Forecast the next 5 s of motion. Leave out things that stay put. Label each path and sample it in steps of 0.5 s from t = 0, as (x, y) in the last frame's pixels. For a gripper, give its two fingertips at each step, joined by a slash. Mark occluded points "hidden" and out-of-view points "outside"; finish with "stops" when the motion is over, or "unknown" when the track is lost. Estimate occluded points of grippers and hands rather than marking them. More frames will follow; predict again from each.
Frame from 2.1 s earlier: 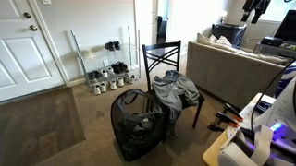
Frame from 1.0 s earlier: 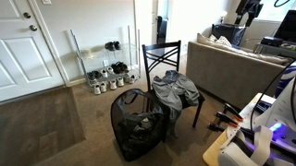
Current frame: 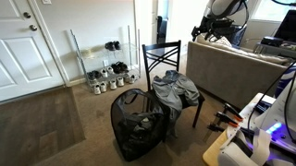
gripper: (205, 40)/(194, 41) (204, 42)/(193, 43) (203, 44)/(192, 45) (192, 53)/(182, 54) (186, 58)/(177, 59) (182, 63)/(173, 64) (181, 64)/(173, 65) (179, 66)/(170, 67) (174, 76)/(166, 76) (173, 81)/(164, 81) (172, 83)/(164, 81)

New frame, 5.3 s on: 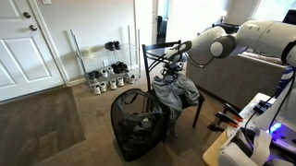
gripper: (173, 82)/(164, 79) (174, 82)/(166, 79) (174, 83)/(167, 79) (173, 83)/(166, 80) (173, 83)/(166, 80) (174, 84)/(169, 80) (175, 86)/(172, 81) (174, 85)/(172, 83) (173, 84)/(172, 83) (173, 83)/(172, 83) (172, 78)/(171, 78)

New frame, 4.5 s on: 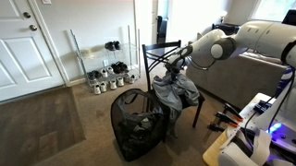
blue-gray shirt: (174, 94) (174, 93) (174, 93) (174, 92) (174, 91) (174, 90) (174, 89) (174, 87) (174, 84) (174, 82) (174, 80)
gripper: (173, 84)/(172, 83) (172, 79)/(171, 78) (173, 73)/(172, 72) (174, 65)/(173, 64) (176, 63)/(176, 63) (176, 64)/(176, 63) (174, 58)/(174, 58) (173, 48)/(172, 47) (174, 39)/(173, 38) (174, 27)/(173, 26) (172, 21)/(172, 20)

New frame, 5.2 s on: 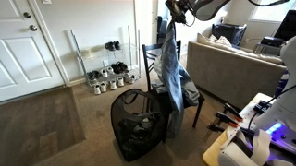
blue-gray shirt: (174, 79) (174, 79) (173, 78) (164, 82) (155, 86) (147, 89) (147, 89) (147, 90) (149, 93) (152, 101) (154, 107)
gripper: (173, 23)/(172, 22) (173, 23)/(172, 22) (168, 23)/(167, 22) (139, 23)/(138, 22) (129, 29)/(128, 28) (130, 37)/(129, 36) (130, 39)/(129, 39) (130, 39)/(129, 39) (130, 39)/(129, 39) (131, 41)/(128, 39) (136, 44)/(127, 38)

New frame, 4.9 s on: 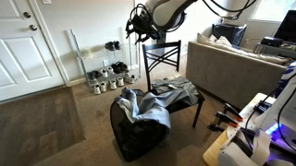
gripper: (135, 44)/(127, 38) (140, 48)/(127, 41) (146, 62)/(132, 58) (147, 63)/(133, 59) (150, 67)/(137, 63) (156, 82)/(144, 79) (159, 92)/(150, 88) (163, 91)/(156, 85) (164, 90)/(158, 84) (165, 90)/(159, 84) (169, 92)/(164, 86)

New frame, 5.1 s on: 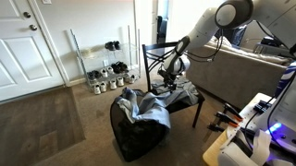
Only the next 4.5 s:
gripper: (171, 93)/(165, 88) (174, 97)/(169, 92) (175, 98)/(170, 93) (175, 99)/(170, 94) (176, 100)/(172, 94) (175, 100)/(171, 96) (173, 98)/(172, 97) (173, 98)/(173, 97) (170, 95)/(170, 94) (160, 89)/(160, 89)

